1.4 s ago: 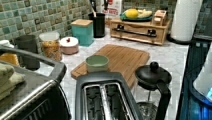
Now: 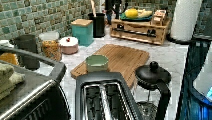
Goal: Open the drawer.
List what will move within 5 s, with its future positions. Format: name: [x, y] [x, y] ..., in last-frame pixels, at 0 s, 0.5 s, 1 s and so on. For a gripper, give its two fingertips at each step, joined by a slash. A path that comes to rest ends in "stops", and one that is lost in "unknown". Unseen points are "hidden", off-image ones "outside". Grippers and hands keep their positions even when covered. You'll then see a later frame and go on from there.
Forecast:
wooden drawer with black handle: [140, 29] [140, 29] [140, 29] [140, 29] [140, 29] [140, 29] [140, 29] [140, 29] [140, 29] [138, 30] [132, 36]
black robot gripper: [109, 21]/[118, 18] [120, 22]/[127, 18] [123, 24]/[129, 19] [124, 26]/[129, 21] [127, 36]/[132, 30] [129, 41]/[133, 35] [127, 42]/[132, 35] [127, 42]/[132, 36] [126, 42]/[131, 35] [121, 44]/[126, 38] [112, 54]/[119, 46]

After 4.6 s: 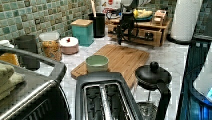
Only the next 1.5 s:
wooden drawer with black handle: [138, 30] [132, 37] [130, 38] [130, 38]
black robot gripper: [120, 45]/[126, 38] [112, 55]/[118, 46] [111, 56]/[117, 48] [111, 56]/[117, 48]

